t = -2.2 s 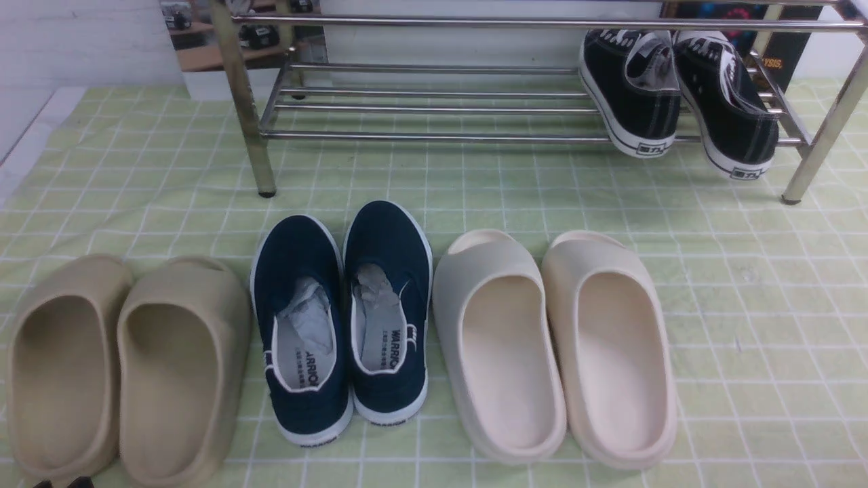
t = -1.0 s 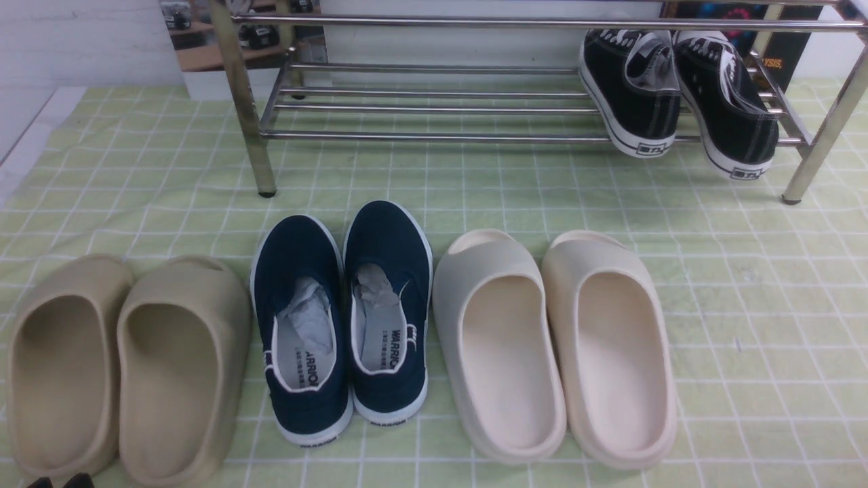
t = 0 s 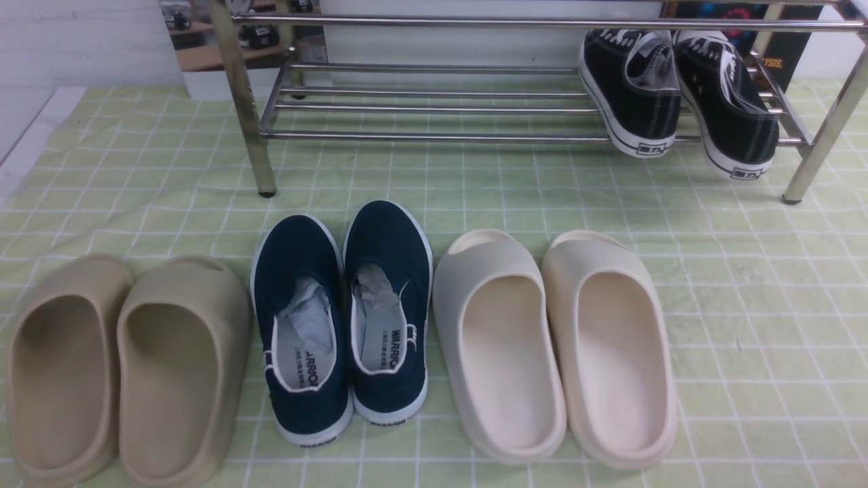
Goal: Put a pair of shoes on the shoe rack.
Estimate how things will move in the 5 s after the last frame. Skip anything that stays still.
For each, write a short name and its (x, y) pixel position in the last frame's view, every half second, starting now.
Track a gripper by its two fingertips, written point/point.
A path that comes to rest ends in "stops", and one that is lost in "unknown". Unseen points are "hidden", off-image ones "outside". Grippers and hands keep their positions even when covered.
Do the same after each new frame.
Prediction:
navy slip-on shoe: (301, 329) (301, 329) (301, 329) (301, 329) (301, 329) (301, 329) (282, 313) (288, 242) (356, 138) (350, 106) (354, 101)
robot's left gripper: outside outside (233, 286)/(233, 286) (302, 345)/(317, 340) (308, 362)/(330, 355) (285, 316)/(307, 310) (279, 347)/(285, 345) (258, 199)/(261, 199) (346, 118)/(349, 118) (343, 96)/(346, 95) (347, 76)/(355, 74)

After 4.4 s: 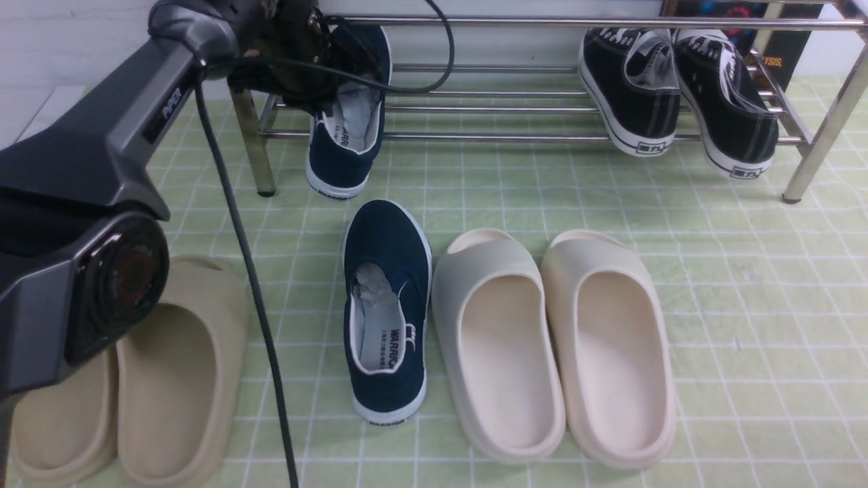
navy slip-on shoe: (349, 107) (353, 102) (358, 96) stops
navy slip-on shoe: (388, 312) (388, 312) (388, 312) (388, 312) (388, 312) (382, 313) (406, 269) (455, 166) (450, 102) (433, 85) (437, 96)
robot's left gripper: (342, 102)/(345, 101) (351, 76)/(354, 76) (331, 74)/(365, 65) (313, 44)/(348, 37) (330, 330)/(367, 317) (349, 343)/(377, 340) (344, 302)/(345, 302) (450, 170)/(451, 170) (448, 114)/(448, 114) (430, 97)/(431, 96) (414, 85)/(449, 72)

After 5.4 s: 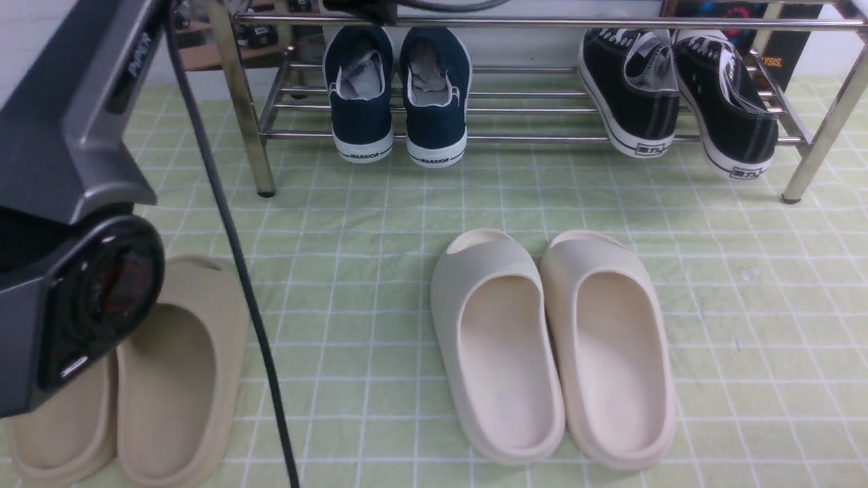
robot's left gripper: (404, 1)/outside outside (160, 295)/(160, 295) (145, 406)/(145, 406) (123, 470)/(123, 470) (115, 454)/(115, 454) (119, 484)/(119, 484) outside stops

